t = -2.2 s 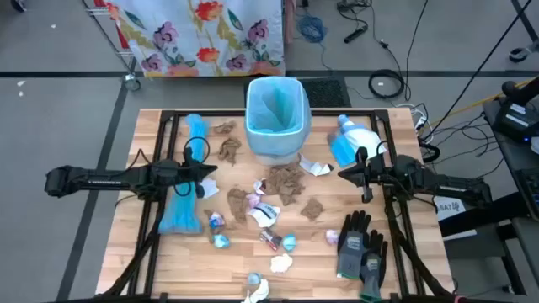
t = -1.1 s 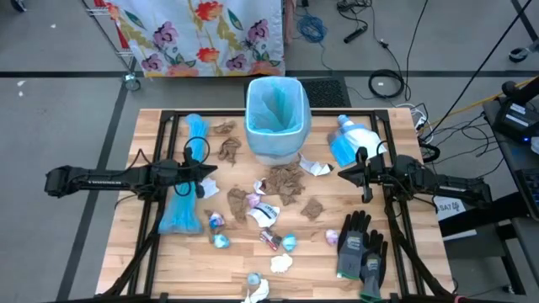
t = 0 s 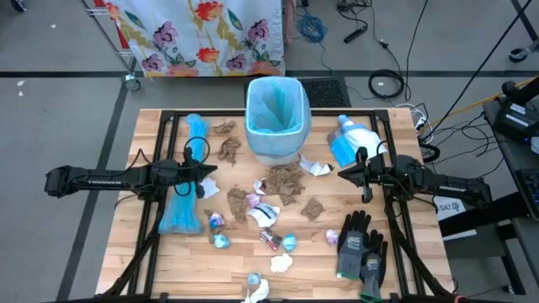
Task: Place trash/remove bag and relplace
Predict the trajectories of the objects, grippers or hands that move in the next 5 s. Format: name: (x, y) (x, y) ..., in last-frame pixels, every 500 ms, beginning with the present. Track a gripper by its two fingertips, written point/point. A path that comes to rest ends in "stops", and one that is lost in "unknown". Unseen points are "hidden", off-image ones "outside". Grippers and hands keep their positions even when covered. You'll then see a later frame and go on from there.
robot's right gripper: (338, 173)/(338, 173) (338, 173)/(338, 173) (338, 173)/(338, 173) (337, 173)/(337, 173) (345, 149)/(345, 149) (333, 144)/(333, 144) (334, 153)/(336, 150) (330, 167)/(332, 157) (330, 172)/(328, 163) (325, 173)/(323, 167) (327, 173)/(327, 173)

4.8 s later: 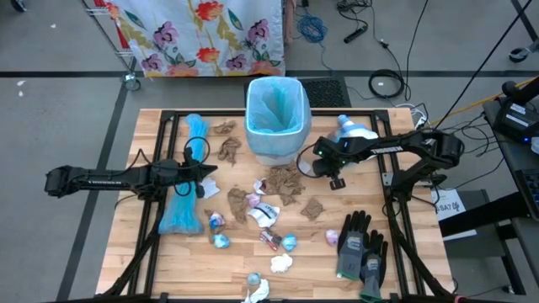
robot's right gripper: (322, 172)/(322, 172) (328, 164)/(328, 163) (316, 120)/(316, 120) (268, 101)/(268, 100) (266, 98)/(272, 92) (279, 111)/(287, 102) (315, 157)/(321, 149) (308, 180)/(314, 175) (306, 169)/(311, 164) (307, 165)/(307, 165) (324, 163)/(324, 163)

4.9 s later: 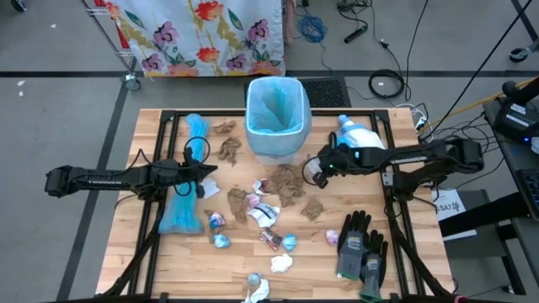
white paper scrap: (313, 164) (321, 146) (297, 114) hidden hidden hidden hidden hidden hidden hidden hidden
small crumpled brown paper: (312, 209) (312, 209) (312, 209) (312, 209) (312, 209) hidden hidden hidden hidden hidden (309, 147)
robot's right gripper: (320, 165)/(320, 165) (326, 146)/(326, 146) (302, 116)/(302, 116) (274, 103)/(277, 101) (293, 110)/(299, 105) (318, 165)/(323, 159) (313, 205)/(316, 200) (313, 209)/(316, 204) (312, 209)/(312, 207) (328, 193)/(328, 193) (309, 142)/(309, 142)

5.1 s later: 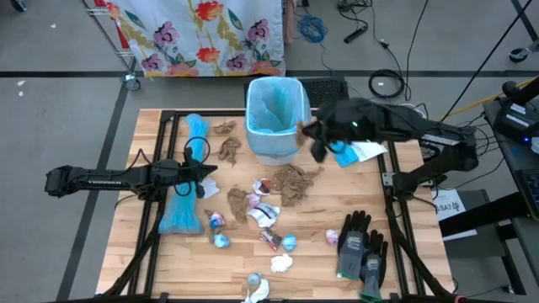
small crumpled brown paper: (302, 133) (267, 107) hidden hidden hidden hidden hidden hidden hidden hidden hidden
pink paper ball: (332, 237) (332, 237) (332, 237) (332, 237) (330, 237) (325, 239) (320, 242) (323, 220) (319, 174) (297, 119) (275, 98)
robot's right gripper: (299, 128)/(299, 128) (265, 103)/(267, 101) (276, 101)/(282, 96) (323, 149)/(329, 143) (339, 206)/(341, 197) (335, 234)/(335, 226) (324, 244)/(324, 236) (323, 226)/(323, 226) (315, 167)/(315, 167) (297, 115)/(297, 115) (274, 95)/(276, 93)

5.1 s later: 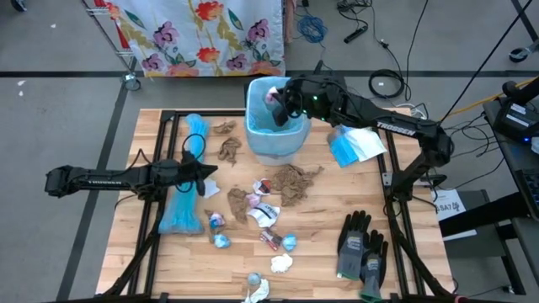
robot's left gripper: (218, 169)/(218, 169) (218, 169)/(218, 169) (219, 171)/(219, 171) (212, 151)/(212, 151) (215, 108)/(215, 108) (209, 86)/(217, 89) (213, 93)/(223, 95) (213, 109)/(222, 111) (222, 125)/(228, 130) (226, 132)/(230, 136) (224, 128)/(224, 128)
robot's right gripper: (273, 95)/(276, 92) (271, 96)/(276, 92) (272, 98)/(276, 95) (315, 123)/(318, 119) (330, 165)/(333, 160) (332, 184)/(334, 179) (330, 189)/(332, 183) (324, 189)/(326, 183) (322, 181)/(325, 176) stops

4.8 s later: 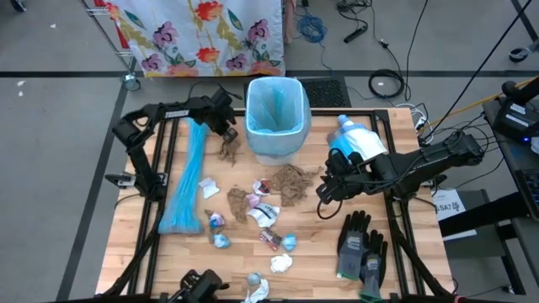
twisted brown paper scrap: (224, 128) (222, 127) hidden hidden hidden hidden (248, 77) (270, 110) (283, 129) stops
robot's left gripper: (225, 131)/(225, 131) (225, 119)/(226, 119) (217, 115)/(226, 118) (222, 124)/(224, 125) (217, 104)/(218, 104) (224, 88)/(224, 88) (256, 82)/(258, 85) (262, 97)/(266, 104) (222, 108)/(228, 115) (218, 132)/(224, 137) (225, 144)/(231, 149)
robot's right gripper: (321, 177)/(325, 173) (321, 177)/(325, 173) (319, 174)/(323, 170) (318, 170)/(322, 166) (318, 170)/(322, 166) (315, 177)/(319, 173) (308, 188)/(311, 185) stops

